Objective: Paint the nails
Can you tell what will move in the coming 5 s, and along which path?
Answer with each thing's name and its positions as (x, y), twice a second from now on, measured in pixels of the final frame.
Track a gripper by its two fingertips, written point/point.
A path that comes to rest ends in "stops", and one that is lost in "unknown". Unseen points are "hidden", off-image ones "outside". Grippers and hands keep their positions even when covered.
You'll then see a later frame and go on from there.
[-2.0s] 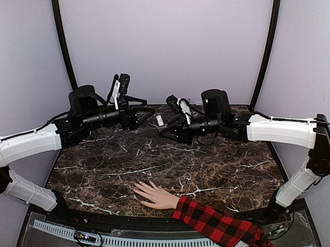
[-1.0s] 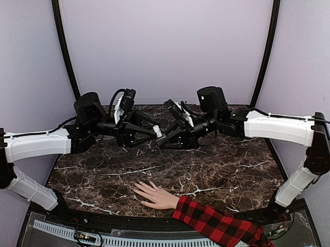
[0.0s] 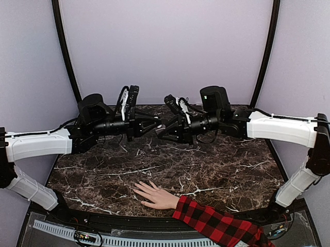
white nail polish brush cap: (158, 122) (159, 117) (160, 115) (161, 113) (159, 120) (156, 126) (156, 130) (156, 125) (158, 117) (160, 111) (159, 113)
purple nail polish bottle: (161, 131) (162, 126) (163, 125) (163, 123) (163, 129) (161, 135) (160, 139) (160, 134) (161, 126) (163, 120) (163, 122)
robot's left gripper: (160, 119)/(161, 122) (159, 113)/(161, 115) (158, 113)/(160, 113) (150, 109)/(159, 111) (151, 107)/(155, 118) (158, 122)/(154, 134) (159, 126)/(157, 131) (159, 121)/(159, 125) (159, 109)/(160, 111) (161, 107)/(163, 108) (159, 107)/(163, 108)
robot's right gripper: (159, 135)/(159, 132) (160, 128)/(162, 124) (160, 126)/(164, 123) (161, 124)/(165, 121) (160, 133)/(161, 129) (158, 141)/(157, 138) (158, 146)/(156, 142) (158, 140)/(157, 136) (158, 126)/(159, 123) (161, 123)/(164, 119) (162, 122)/(165, 118)

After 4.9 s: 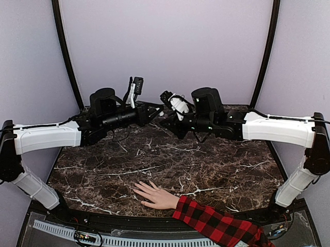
white nail polish brush cap: (160, 111) (158, 116) (155, 130) (152, 140) (151, 143) (150, 145) (149, 147) (148, 148) (149, 144) (152, 133) (154, 128)
purple nail polish bottle: (163, 120) (162, 125) (160, 138) (158, 148) (157, 150) (156, 152) (155, 154) (154, 155) (155, 151) (158, 140) (160, 135)
robot's left gripper: (160, 107)/(163, 107) (146, 101)/(153, 106) (144, 117)/(145, 127) (147, 133)/(147, 144) (151, 137)/(150, 147) (150, 142)/(149, 150) (148, 142)/(147, 151) (149, 145)/(148, 150) (150, 140)/(150, 144) (151, 130)/(153, 133) (153, 124)/(155, 126)
robot's right gripper: (162, 122)/(165, 118) (160, 127)/(163, 124) (157, 144)/(158, 140) (155, 153)/(155, 149) (155, 157)/(154, 152) (154, 158)/(154, 153) (153, 160)/(152, 156) (154, 163)/(153, 158) (154, 154)/(155, 150) (156, 143)/(158, 139) (158, 136)/(161, 132)

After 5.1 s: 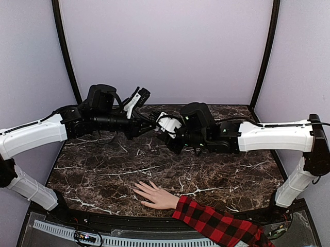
white nail polish brush cap: (154, 127) (153, 128) (149, 137) (149, 142) (148, 143) (149, 143) (149, 141) (149, 140) (148, 139) stops
purple nail polish bottle: (160, 134) (159, 136) (156, 143) (154, 149) stops
robot's left gripper: (153, 124)/(155, 126) (148, 124)/(153, 131) (147, 127)/(148, 138) (148, 133)/(148, 143) (148, 137)/(148, 146) (149, 141)/(149, 145) (148, 138)/(149, 142) (148, 137)/(148, 141) (148, 137)/(148, 141) (146, 136)/(147, 139) (145, 134)/(146, 138)
robot's right gripper: (158, 136)/(161, 131) (155, 138)/(158, 133) (152, 148)/(153, 143) (152, 154)/(152, 149) stops

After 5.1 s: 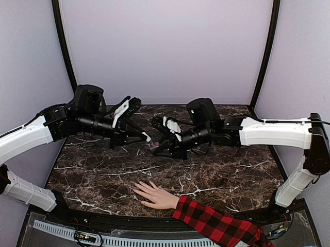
white nail polish brush cap: (146, 137) (146, 136) (146, 137) (146, 137) (145, 135) (142, 134) (135, 139) (131, 165) (134, 178) (136, 192) (138, 199)
purple nail polish bottle: (155, 147) (155, 147) (155, 147) (155, 147) (155, 147) (155, 147) (160, 145) (163, 142) stops
robot's left gripper: (145, 134)/(145, 137) (145, 133)/(145, 136) (145, 134)/(145, 138) (145, 135)/(145, 138) (143, 133)/(143, 136) (139, 129)/(140, 132) (133, 138)/(134, 140) (130, 165)/(132, 168) (135, 179)/(136, 182) (136, 194)/(138, 198) (136, 195)/(139, 198)
robot's right gripper: (154, 154)/(154, 149) (154, 153)/(154, 149) (154, 153)/(154, 149) (154, 153)/(154, 148) (154, 153)/(154, 148) (154, 152)/(155, 147) (159, 148)/(160, 144) (161, 145)/(162, 141) stops

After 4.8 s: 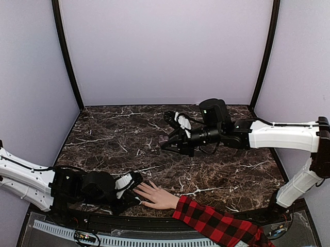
white nail polish brush cap: (138, 201) (138, 197) (139, 199) (139, 198) (138, 196) (136, 194) (140, 198) (140, 198) stops
robot's left gripper: (137, 198)/(139, 201) (137, 195)/(139, 198) (138, 197)/(140, 200) (138, 196)/(140, 199) (136, 194)/(138, 197) (133, 191)/(135, 193) (139, 196)/(141, 199) (139, 195)/(141, 198) (138, 195)/(140, 198) (139, 196)/(141, 199) (136, 191)/(138, 194)

